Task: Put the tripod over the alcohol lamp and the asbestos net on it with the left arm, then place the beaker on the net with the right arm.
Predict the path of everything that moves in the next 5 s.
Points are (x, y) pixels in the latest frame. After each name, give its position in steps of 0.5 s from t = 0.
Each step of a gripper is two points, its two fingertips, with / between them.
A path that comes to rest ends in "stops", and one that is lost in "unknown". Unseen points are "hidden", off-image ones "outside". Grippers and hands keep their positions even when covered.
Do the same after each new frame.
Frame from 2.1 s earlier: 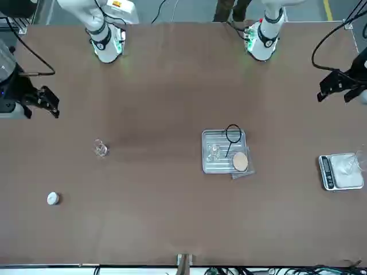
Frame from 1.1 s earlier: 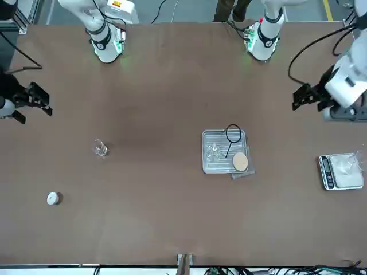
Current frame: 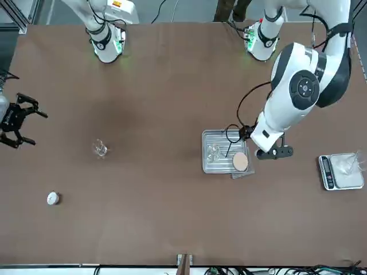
left gripper: (47, 117)/(35, 143) (57, 131)/(51, 157) (67, 138)/(62, 162) (79, 139)/(73, 161) (86, 136)/(82, 157) (93, 138)/(88, 159) (95, 139)/(91, 160) (97, 139)/(92, 161) (98, 140)/(93, 162) (99, 140)/(94, 161) (100, 138)/(96, 160)
right gripper: (241, 139)/(252, 141) (228, 146)/(237, 148) (213, 150)/(223, 153) (209, 150)/(219, 153) (208, 149)/(218, 153) (208, 149)/(218, 152) (208, 149)/(218, 153) (208, 150)/(217, 153) (209, 150)/(217, 152) (209, 150)/(216, 153) (197, 138)/(204, 141)

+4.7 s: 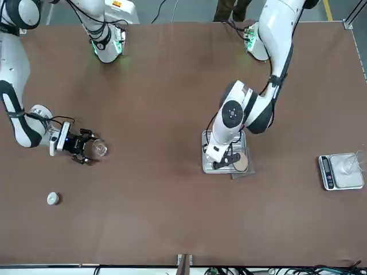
glass alcohol lamp: (212, 154) hidden hidden hidden (166, 127) stops
left gripper: (99, 139)/(94, 160) (101, 138)/(97, 159) (102, 137)/(98, 158) (103, 137)/(100, 158) stops
right gripper: (208, 151)/(215, 154) (189, 130)/(196, 133) (179, 125)/(185, 127) (170, 124)/(177, 126) (162, 123)/(169, 125) (161, 124)/(168, 126) (158, 124)/(169, 127) (169, 136)/(181, 139) (194, 146)/(205, 149) (221, 140)/(230, 142) (232, 135)/(238, 137)

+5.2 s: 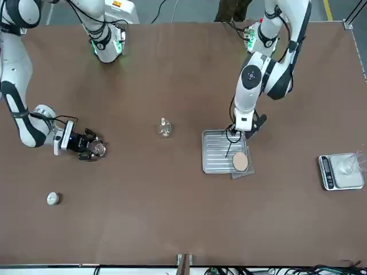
black wire tripod: (233, 139) (233, 138) (232, 138) (216, 135) (196, 132) (177, 128) (168, 121) (164, 125) stops
right gripper: (232, 135)/(238, 136) (233, 134)/(237, 135) (234, 133)/(237, 133) (218, 130)/(220, 130) (197, 126)/(200, 127) (178, 122)/(181, 122) (169, 114)/(172, 115) (165, 119)/(168, 120) stops

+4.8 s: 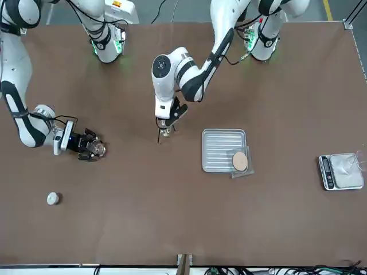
right gripper: (165, 120)/(168, 121) (165, 121)/(168, 121) (165, 121)/(168, 122) (165, 121)/(167, 122) (164, 121)/(169, 122) (163, 121)/(170, 123) (162, 122)/(171, 124) (162, 123)/(172, 125) (170, 131)/(181, 134) (207, 158)/(216, 161) (240, 169)/(244, 168)

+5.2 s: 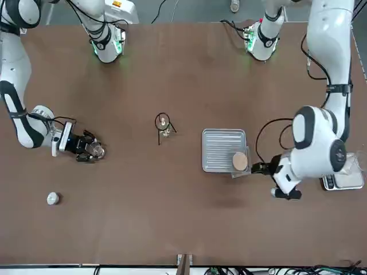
asbestos net with beige disc: (240, 162) (240, 162) (240, 162) (240, 162) (240, 162) (240, 162) (240, 162) (240, 161) (239, 162) (238, 166) (226, 164)
right gripper: (252, 171)/(254, 167) (253, 174)/(255, 169) (253, 170)/(255, 164) (255, 164)/(257, 159) (253, 166)/(255, 161) (248, 169)/(250, 164) (246, 170)/(248, 165) (247, 170)/(248, 167) (249, 173)/(249, 170) (248, 176)/(249, 173) (235, 174)/(236, 171)

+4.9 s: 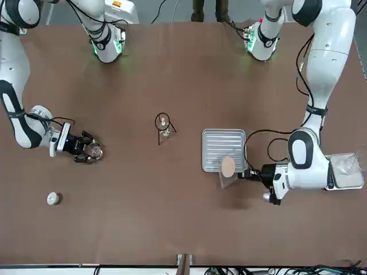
asbestos net with beige disc: (228, 167) (215, 151) (199, 138) (180, 127) (167, 119) (163, 117) stops
right gripper: (238, 176)/(239, 174) (225, 163)/(226, 160) (208, 150)/(209, 148) (189, 139)/(190, 136) (175, 130)/(175, 128) (171, 128)/(171, 126) (171, 128)/(171, 126) (171, 128)/(172, 126) (171, 129)/(172, 126) stops

